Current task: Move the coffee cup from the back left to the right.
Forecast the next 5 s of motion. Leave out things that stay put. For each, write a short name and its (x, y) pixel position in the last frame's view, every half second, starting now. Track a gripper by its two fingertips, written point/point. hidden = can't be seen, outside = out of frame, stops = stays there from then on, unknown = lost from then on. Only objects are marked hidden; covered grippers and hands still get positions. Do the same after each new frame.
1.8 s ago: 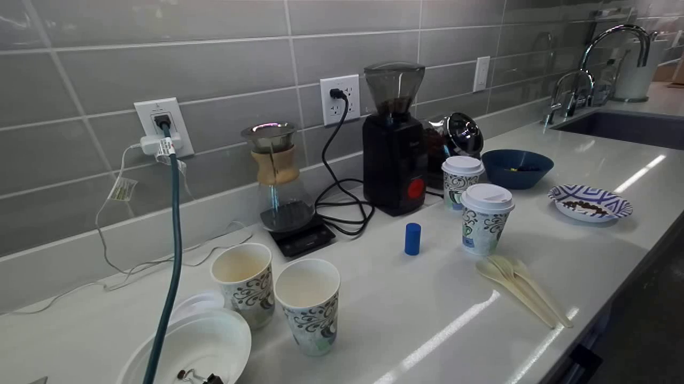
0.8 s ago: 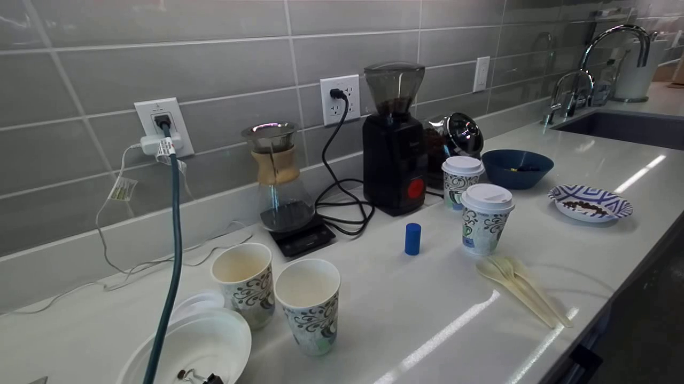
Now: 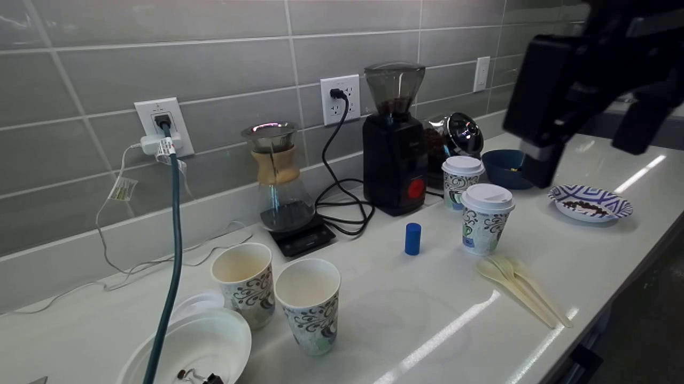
gripper: (628, 147)/(542, 177) (499, 151)/(429, 183) (492, 151)/(423, 182) (448, 156)/(398, 196) (359, 151)/(330, 191) (288, 195)/(272, 235) (257, 220)/(238, 258) (257, 222)/(238, 258) (251, 240)/(241, 257) (258, 227)/(258, 227) (264, 211)/(262, 214)

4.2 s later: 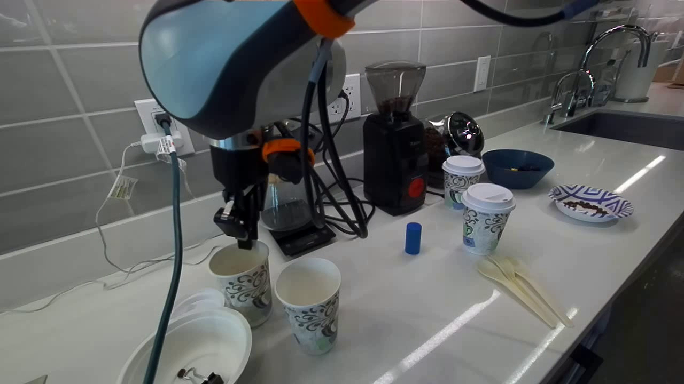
patterned paper cup without lid: (243, 283) (240, 282) (237, 282) (235, 282) (233, 281) (238, 273) (280, 244) (321, 215) (357, 193) (378, 189) (400, 184)
gripper: (252, 238)/(247, 247) (264, 213)/(264, 213) (265, 219)/(257, 228) (261, 234)/(237, 258) (249, 259)/(240, 268) (249, 247)/(248, 248) (311, 186)/(310, 186) (370, 174)/(369, 174) (373, 174)/(372, 175) (399, 159)/(398, 159) (418, 165)/(417, 165)

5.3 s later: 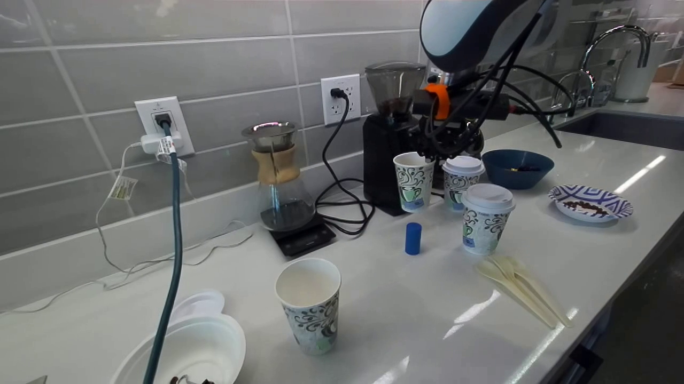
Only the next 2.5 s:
patterned paper cup without lid: (414, 181) (420, 189) (426, 196) (431, 201) stops
gripper: (434, 173)/(433, 173) (441, 189)/(440, 189) (451, 190)/(441, 189) (460, 164)/(428, 163) (418, 169)/(373, 168) (353, 165)/(304, 168)

